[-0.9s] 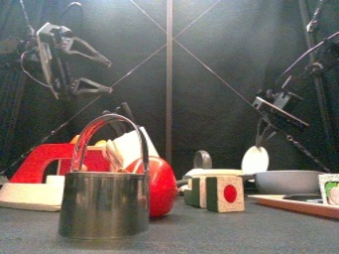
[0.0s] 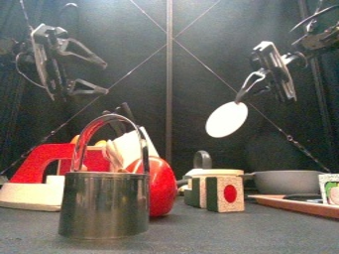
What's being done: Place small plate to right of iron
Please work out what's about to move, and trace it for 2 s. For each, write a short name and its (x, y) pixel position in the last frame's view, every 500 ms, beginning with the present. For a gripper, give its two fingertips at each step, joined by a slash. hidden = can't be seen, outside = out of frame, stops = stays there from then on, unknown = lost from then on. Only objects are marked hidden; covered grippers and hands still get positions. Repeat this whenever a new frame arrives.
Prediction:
small white plate: (227, 120) (197, 134) (167, 148) (156, 166) (159, 191)
left gripper: (106, 66)/(108, 92) (100, 66)/(103, 91) (93, 65)/(98, 91) (91, 68)/(97, 93) (91, 69)/(96, 95)
right gripper: (236, 103)/(238, 102) (206, 114)/(208, 113) (175, 124)/(177, 124) (159, 140)/(162, 142) (156, 147)/(166, 159)

